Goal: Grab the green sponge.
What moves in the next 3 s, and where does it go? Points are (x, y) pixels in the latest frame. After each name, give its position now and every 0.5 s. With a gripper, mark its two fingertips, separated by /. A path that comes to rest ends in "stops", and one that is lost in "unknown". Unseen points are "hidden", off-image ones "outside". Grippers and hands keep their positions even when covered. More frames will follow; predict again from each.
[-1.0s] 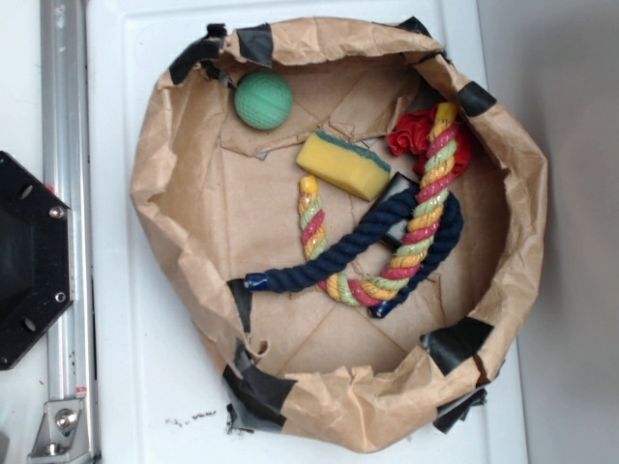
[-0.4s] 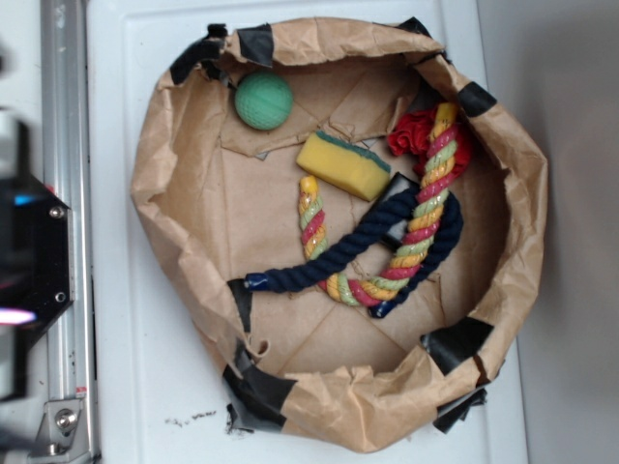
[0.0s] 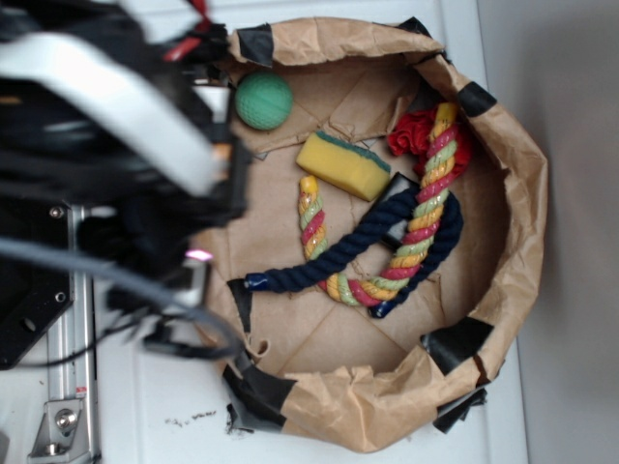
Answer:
robot's right gripper: (212, 132)/(201, 259) (283, 91)/(271, 188) (313, 86)/(290, 172) (332, 117)/(304, 200) (359, 130)/(340, 190) (355, 138)/(342, 179) (331, 142)/(326, 177)

